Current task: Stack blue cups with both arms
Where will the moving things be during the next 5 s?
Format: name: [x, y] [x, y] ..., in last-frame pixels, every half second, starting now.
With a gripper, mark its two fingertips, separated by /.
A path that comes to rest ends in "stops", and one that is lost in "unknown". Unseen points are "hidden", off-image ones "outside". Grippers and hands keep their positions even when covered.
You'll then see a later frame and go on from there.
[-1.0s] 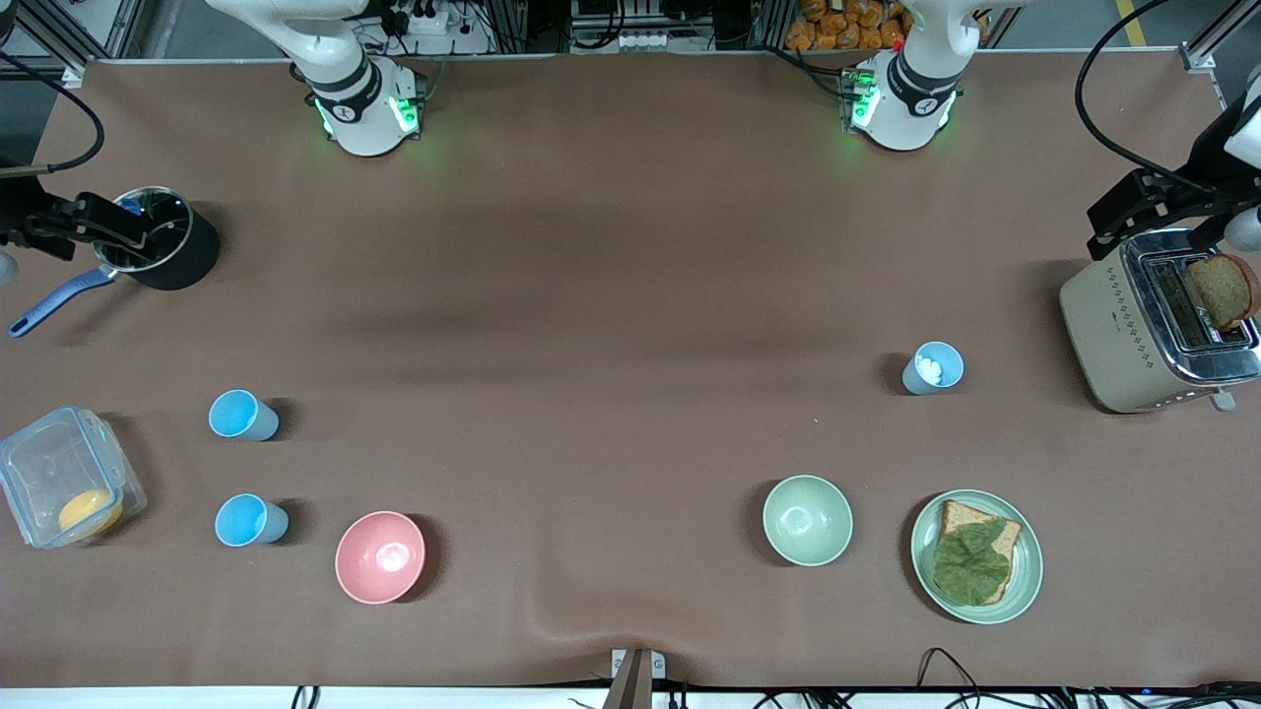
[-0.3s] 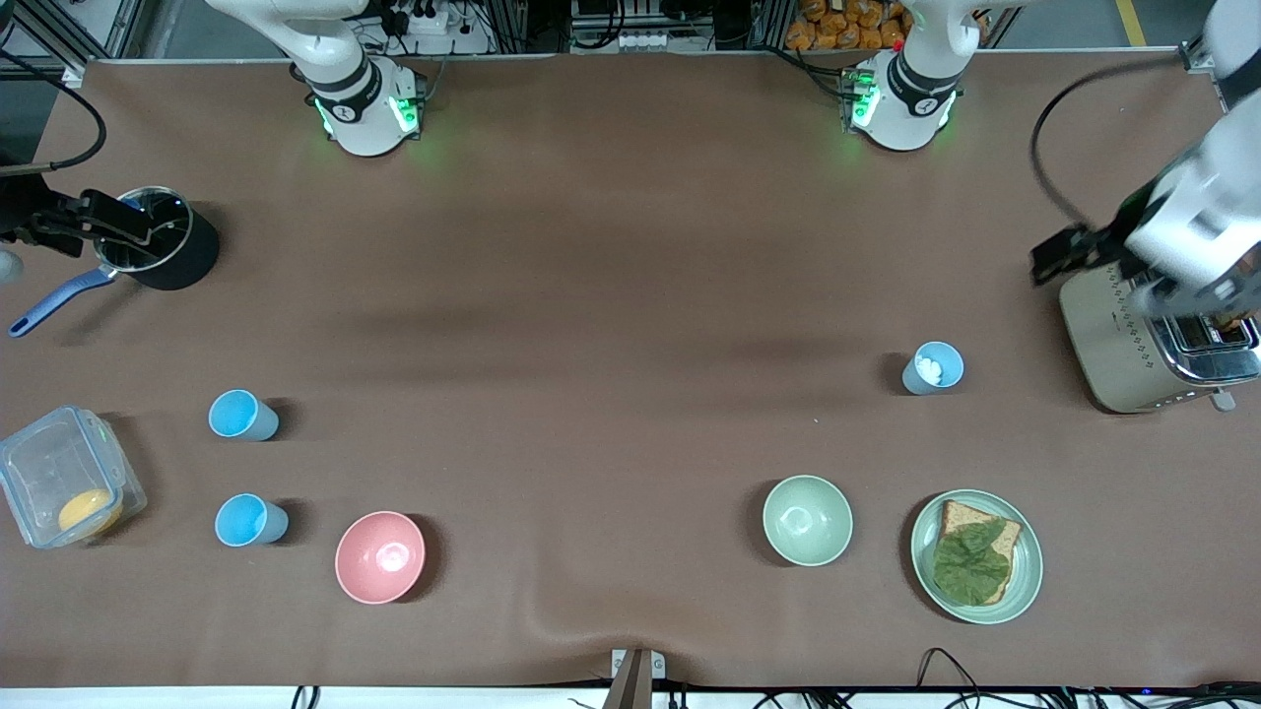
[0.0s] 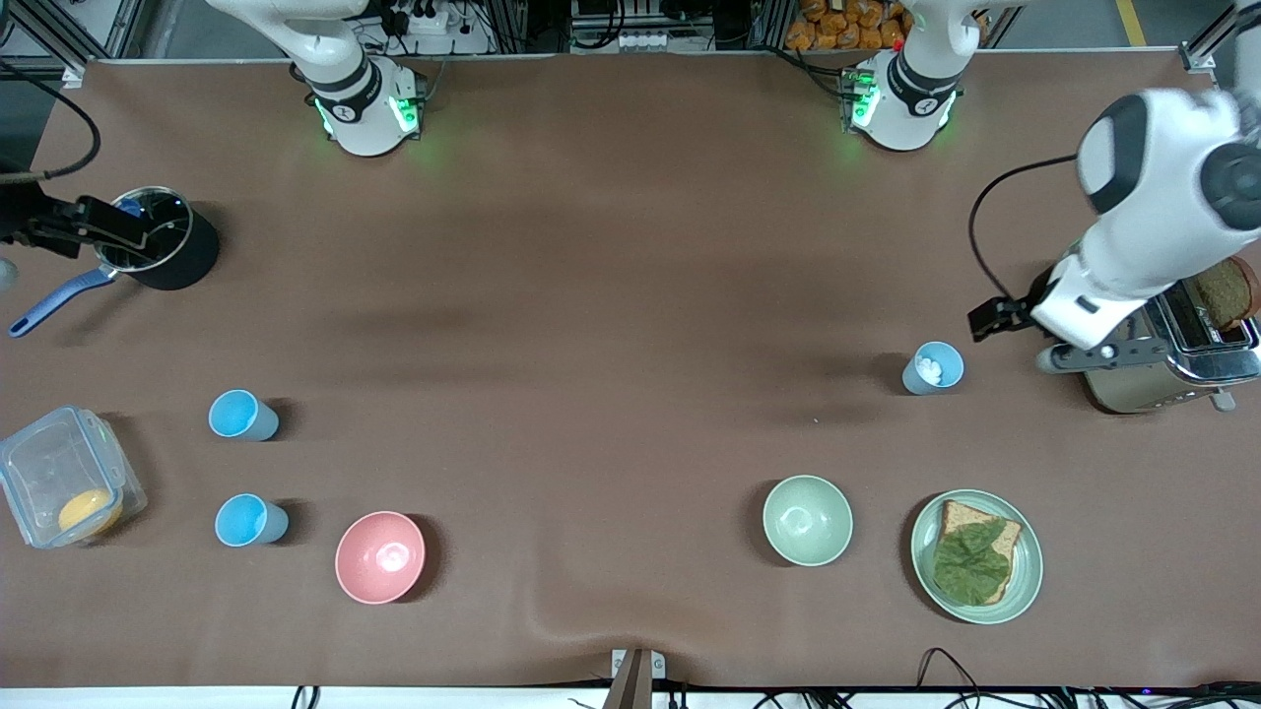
pale blue cup: [932, 368] [932, 368] [932, 368] [841, 359] [751, 350] [663, 317] [616, 296] stops
bright blue cup: [242, 416] [242, 416] [242, 416] [242, 416] [242, 416] [248, 401] [307, 373] [425, 331] [544, 290] [617, 267] [615, 273]
robot's left gripper: [979, 336]/[1044, 331] [944, 361]/[997, 356] [941, 372]/[969, 370] [936, 374]/[937, 374] [784, 357]/[786, 357] [650, 294]/[652, 294] [627, 287]/[628, 287] [612, 308]/[639, 302] [705, 324]/[771, 311] [923, 343]/[998, 336] [1092, 308]/[1177, 300]
robot's right gripper: [83, 252]/[155, 252] [148, 309]/[206, 316] [173, 374]/[228, 372] [181, 408]/[234, 398] [198, 415]/[242, 407] [231, 411]/[237, 410] [245, 370]/[247, 370] [363, 325]/[365, 325] [548, 262]/[551, 263] [603, 255]/[605, 256] [596, 262]/[599, 264]

